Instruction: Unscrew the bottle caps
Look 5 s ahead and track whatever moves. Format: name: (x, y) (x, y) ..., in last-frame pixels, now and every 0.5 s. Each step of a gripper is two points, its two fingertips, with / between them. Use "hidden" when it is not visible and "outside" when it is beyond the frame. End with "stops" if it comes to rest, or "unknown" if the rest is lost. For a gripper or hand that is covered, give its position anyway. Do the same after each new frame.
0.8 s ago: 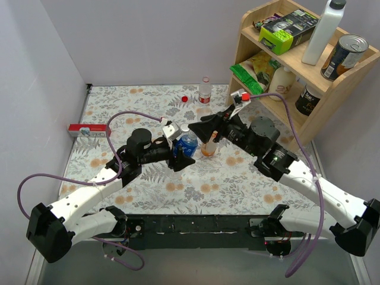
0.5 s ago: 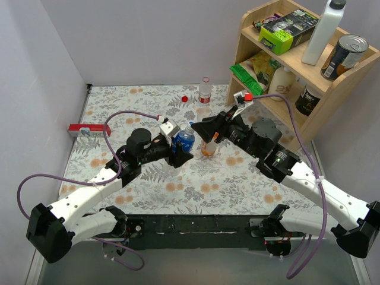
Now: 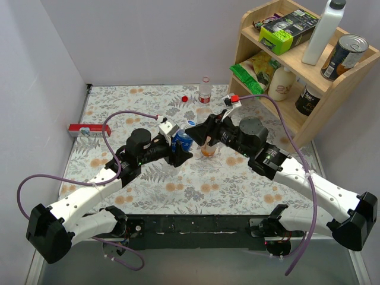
clear bottle with blue label: (181, 147) (181, 147) (183, 150) (186, 162) (182, 153) (170, 139) (161, 131) stops
blue and white bottle cap: (191, 123) (192, 124) hidden (201, 129) (217, 127) hidden hidden hidden hidden hidden hidden
robot's left gripper: (185, 146)/(193, 154) (186, 147)/(193, 155) (189, 149)/(195, 158) (197, 160)/(197, 169) (196, 165)/(195, 175) (166, 129)/(176, 135) stops
robot's right gripper: (186, 129)/(195, 126) (182, 129)/(191, 125) (183, 127)/(189, 124) (188, 134)/(190, 129) (206, 127)/(208, 121) (204, 160)/(208, 156) (189, 179)/(194, 175) (183, 178)/(188, 175) (179, 180)/(191, 174) (176, 182)/(191, 174) (180, 169)/(194, 161)

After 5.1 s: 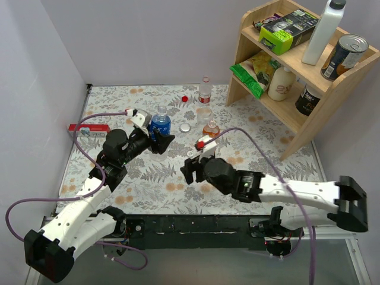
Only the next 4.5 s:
clear bottle with blue label: (160, 131) (182, 152) (183, 157) (199, 158) (213, 160) (214, 170) stops
robot's left gripper: (165, 129)/(174, 135) (189, 153)/(193, 163) (191, 156)/(194, 166) (189, 150)/(196, 169) (170, 134)/(185, 144) (162, 132)/(179, 139) (162, 132)/(179, 139) (162, 132)/(179, 139) (160, 130)/(177, 136) (135, 108)/(156, 106)
robot's right gripper: (181, 167)/(196, 159) (189, 128)/(201, 119) (185, 141)/(191, 136) (192, 143)/(196, 139) (214, 144)/(220, 141) (212, 155)/(218, 151) (208, 157)/(213, 153) (204, 160)/(216, 151) (205, 152)/(221, 142) (242, 117)/(259, 116)

